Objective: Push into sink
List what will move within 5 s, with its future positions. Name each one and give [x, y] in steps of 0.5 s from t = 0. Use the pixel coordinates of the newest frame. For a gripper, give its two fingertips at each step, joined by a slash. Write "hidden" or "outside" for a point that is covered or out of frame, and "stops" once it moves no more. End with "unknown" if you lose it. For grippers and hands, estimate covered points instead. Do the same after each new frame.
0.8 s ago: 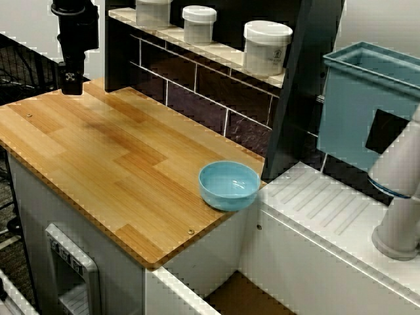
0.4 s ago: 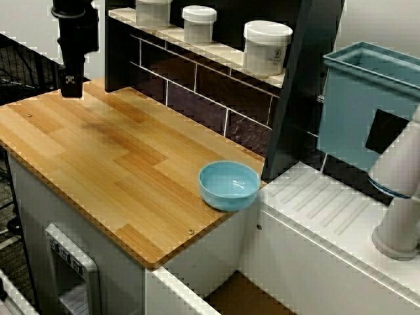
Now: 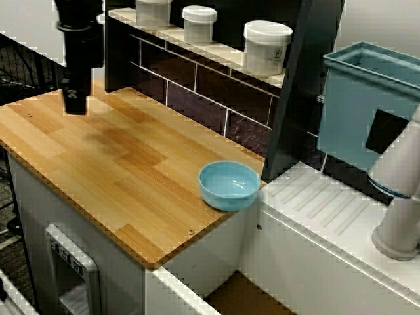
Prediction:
light blue bowl: [229, 186] [229, 186] [229, 186] [229, 186] [229, 186] [229, 186] [230, 186] [233, 190] [236, 222] [239, 260] [240, 282]
black robot gripper: [75, 113]/[77, 93] [99, 119]/[95, 98] [123, 126]/[113, 103] [146, 133]/[131, 108] [170, 146]/[152, 119] [187, 159]/[170, 132] [197, 168]/[181, 140] [201, 173]/[187, 146] [201, 185]/[187, 156] [201, 199]/[187, 166] [196, 207]/[182, 172]

